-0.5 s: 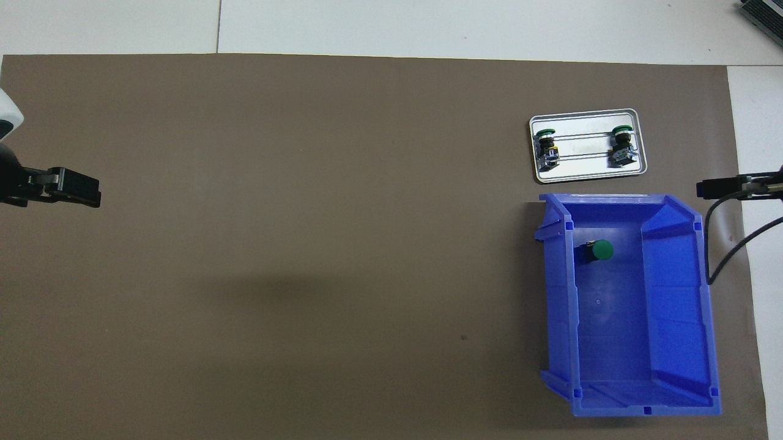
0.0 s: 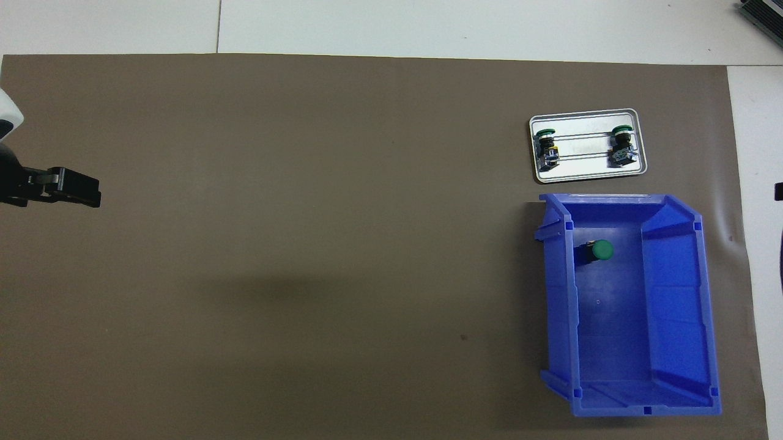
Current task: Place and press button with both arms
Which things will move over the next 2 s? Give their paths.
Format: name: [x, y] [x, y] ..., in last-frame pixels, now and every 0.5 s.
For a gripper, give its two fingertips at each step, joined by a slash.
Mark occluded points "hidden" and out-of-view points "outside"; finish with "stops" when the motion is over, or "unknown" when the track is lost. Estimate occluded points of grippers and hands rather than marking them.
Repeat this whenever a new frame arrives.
robot's right gripper: outside [763, 221]/[689, 215] [781, 222]/[710, 220] [775, 226]/[705, 226] [776, 230]/[706, 235]

